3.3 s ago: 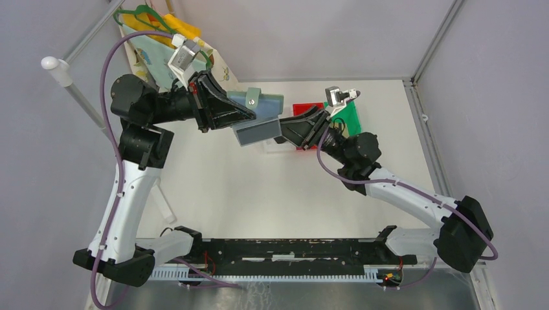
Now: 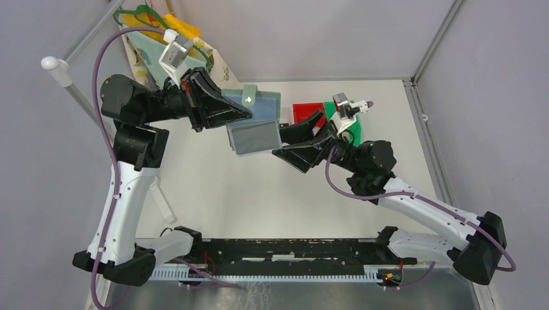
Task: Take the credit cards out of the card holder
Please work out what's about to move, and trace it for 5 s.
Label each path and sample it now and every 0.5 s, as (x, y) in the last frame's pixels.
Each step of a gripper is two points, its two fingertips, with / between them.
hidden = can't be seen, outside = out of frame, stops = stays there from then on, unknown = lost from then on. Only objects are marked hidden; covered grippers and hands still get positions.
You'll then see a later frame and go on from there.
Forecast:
blue-green card holder: (254, 122) (254, 124) (254, 125) (255, 127) (256, 133) (255, 135) (254, 136) (252, 137) (251, 137) stops
robot's left gripper: (252, 112)/(252, 112) (253, 112)/(253, 112) (253, 114)/(253, 114) (255, 118)/(255, 118) (255, 120)/(255, 121) (248, 112)/(246, 119) (247, 121)/(247, 122) (245, 126)/(244, 129) (241, 122)/(241, 122) (240, 121)/(240, 121) (239, 117)/(239, 117)
robot's right gripper: (273, 148)/(272, 132) (273, 147)/(268, 134) (276, 151)/(271, 133) (264, 134)/(260, 116) (264, 127)/(264, 127) (269, 134)/(269, 134) (269, 136)/(269, 136) (268, 138)/(268, 137) stops

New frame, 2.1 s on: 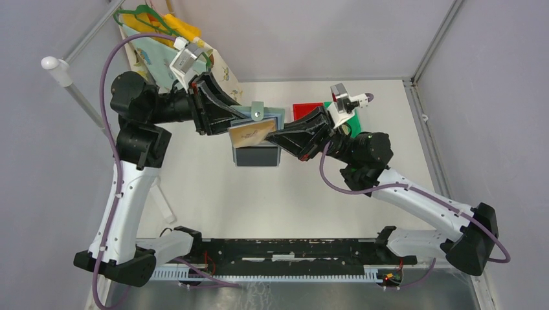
blue-green card holder: (256, 134) (255, 135) (253, 136) (252, 137) (250, 138) (249, 138) (247, 139) (246, 140) (244, 141) stops
robot's left gripper: (254, 116)/(253, 122) (248, 116)/(246, 122) (247, 122)/(245, 127) (243, 124)/(242, 125) (240, 120)/(240, 120) (239, 120)/(239, 120) (239, 115)/(239, 115) (240, 107)/(240, 107) (239, 106)/(239, 106) (237, 105)/(237, 105) (242, 126)/(241, 136)
robot's right gripper: (265, 131)/(265, 131) (269, 135)/(269, 135) (268, 137)/(268, 136) (268, 137)/(268, 137) (268, 137)/(268, 136) (268, 140)/(267, 134) (267, 141)/(266, 133) (269, 142)/(267, 131) (271, 146)/(267, 130) (263, 126)/(263, 126) (254, 139)/(254, 139)

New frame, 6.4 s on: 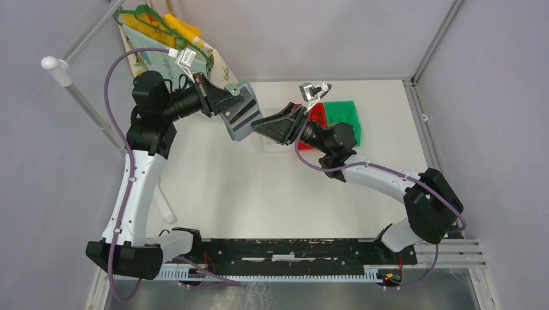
blue-green card holder: (239, 110) (240, 112) (241, 115) (242, 115) (243, 117) (243, 117) (240, 113) (232, 109) (233, 114) (235, 120) (236, 125)
black credit card: (239, 107) (240, 108) (241, 111) (242, 112) (243, 114) (245, 116) (249, 121) (270, 112) (281, 117) (283, 124) (282, 128)
silver card with dark stripe: (245, 122) (246, 125) (246, 129) (247, 130) (248, 132) (249, 133) (247, 128) (238, 123) (238, 127) (240, 134) (241, 138)
robot's left gripper: (243, 97)/(243, 97) (243, 101)/(243, 101) (243, 102)/(243, 102) (244, 101)/(244, 101) (244, 102)/(245, 102) (244, 102)/(244, 102) (242, 97)/(242, 97) (232, 90)/(232, 90) (235, 102)/(236, 102) (238, 105)/(238, 105) (240, 108)/(240, 108)
robot's right gripper: (254, 127)/(252, 123) (243, 118)/(240, 117) (239, 118)/(239, 118) (240, 118)/(240, 118) (244, 122)/(244, 122) (247, 124)/(247, 124) (249, 127)/(249, 127) (279, 123)/(279, 123) (284, 114)/(284, 114) (284, 126)/(284, 126) (280, 128)/(284, 127)

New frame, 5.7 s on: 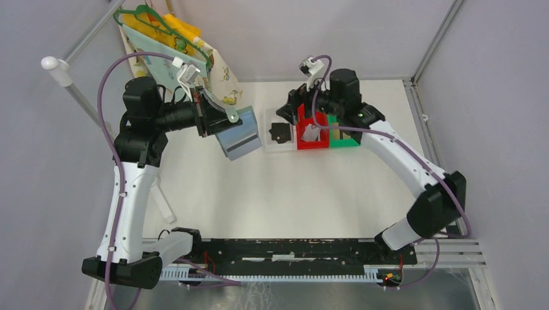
blue-green card holder: (238, 133) (237, 146) (237, 155) (247, 146) (253, 140) (254, 140) (255, 140) (253, 142) (251, 145) (258, 144) (265, 141)
silver card with dark stripe: (242, 146) (241, 159) (240, 167) (246, 160) (249, 155) (249, 154) (249, 154) (245, 153) (240, 153) (246, 150) (253, 145)
robot's left gripper: (241, 120)/(241, 120) (243, 135)/(243, 135) (242, 145)/(242, 145) (239, 138)/(241, 159) (241, 144)/(242, 160) (245, 152)/(245, 159) (246, 151)/(247, 154) (243, 153)/(244, 157) (244, 149)/(245, 165) (248, 141)/(248, 150) (249, 139)/(248, 149)
robot's right gripper: (277, 112)/(293, 98) (261, 150)/(261, 123) (241, 156)/(240, 151) (252, 146)/(252, 146) (263, 133)/(263, 133) (260, 133)/(260, 133) (257, 140)/(258, 125) (262, 153)/(261, 142) (261, 146)/(261, 145) (270, 141)/(270, 141) (275, 143)/(275, 143)

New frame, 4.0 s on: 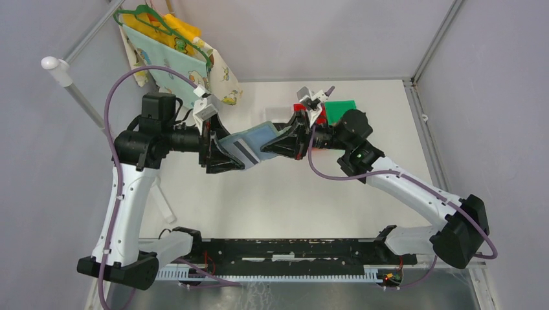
blue-green card holder: (251, 146) (258, 144) (265, 140) (267, 134) (264, 132) (262, 131) (262, 130) (262, 131) (262, 131) (259, 132) (256, 133)
silver card with dark stripe: (240, 153) (247, 150) (253, 144) (254, 137) (251, 136) (250, 135) (250, 133) (251, 134) (251, 134) (248, 135) (245, 136)
robot's left gripper: (244, 149)/(245, 165) (248, 141)/(248, 150) (249, 139)/(248, 149) (249, 138)/(248, 149) (249, 136)/(247, 144) (249, 137)/(249, 139) (248, 134)/(248, 136) (248, 136)/(249, 137) (249, 137)/(250, 138) (248, 134)/(249, 136) (250, 138)/(251, 140)
robot's right gripper: (261, 146)/(261, 145) (271, 142)/(270, 141) (275, 143)/(275, 143) (277, 136)/(277, 135) (272, 136)/(272, 136) (271, 141)/(271, 132) (293, 110)/(297, 97) (264, 145)/(265, 137) (263, 148)/(261, 143) (258, 141)/(258, 141) (253, 146)/(253, 146)

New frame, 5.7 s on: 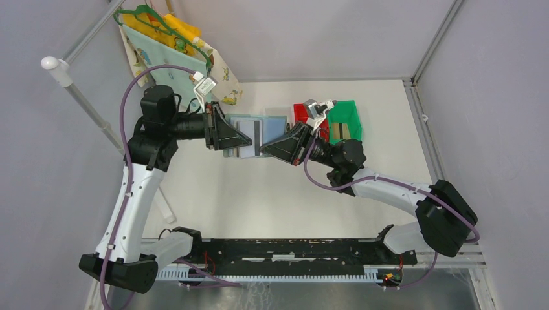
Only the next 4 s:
silver card with dark stripe: (249, 139) (250, 138) (253, 139) (254, 139) (252, 138) (253, 137) (257, 137) (259, 138) (263, 139)
robot's right gripper: (260, 147)/(260, 147) (258, 144)/(258, 143) (264, 144)/(264, 144) (267, 142)/(267, 142) (262, 136)/(261, 134) (263, 134)/(263, 134) (267, 134)/(267, 134) (269, 136)/(269, 136) (272, 137)/(272, 137)

